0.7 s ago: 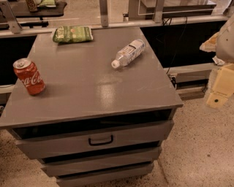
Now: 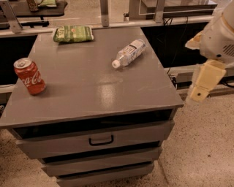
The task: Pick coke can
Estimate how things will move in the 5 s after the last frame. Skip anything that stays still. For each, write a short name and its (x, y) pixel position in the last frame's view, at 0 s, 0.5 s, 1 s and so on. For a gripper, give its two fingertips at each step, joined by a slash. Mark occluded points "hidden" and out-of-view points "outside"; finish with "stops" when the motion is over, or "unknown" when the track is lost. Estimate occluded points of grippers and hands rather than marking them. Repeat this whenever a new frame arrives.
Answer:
red coke can: (30, 77) (30, 77) (30, 77) (30, 77) (30, 77) (30, 77) (30, 77) (29, 78) (28, 79) (29, 78) (34, 72)
robot gripper: (190, 103)/(186, 45) (163, 100)/(161, 46) (136, 97)/(136, 47) (116, 91)/(120, 44) (88, 83)/(96, 40) (60, 79)/(72, 39) (43, 84)/(54, 44) (29, 87)/(39, 51) (22, 88)/(30, 60) (19, 86)/(26, 64) (24, 78)/(31, 59)

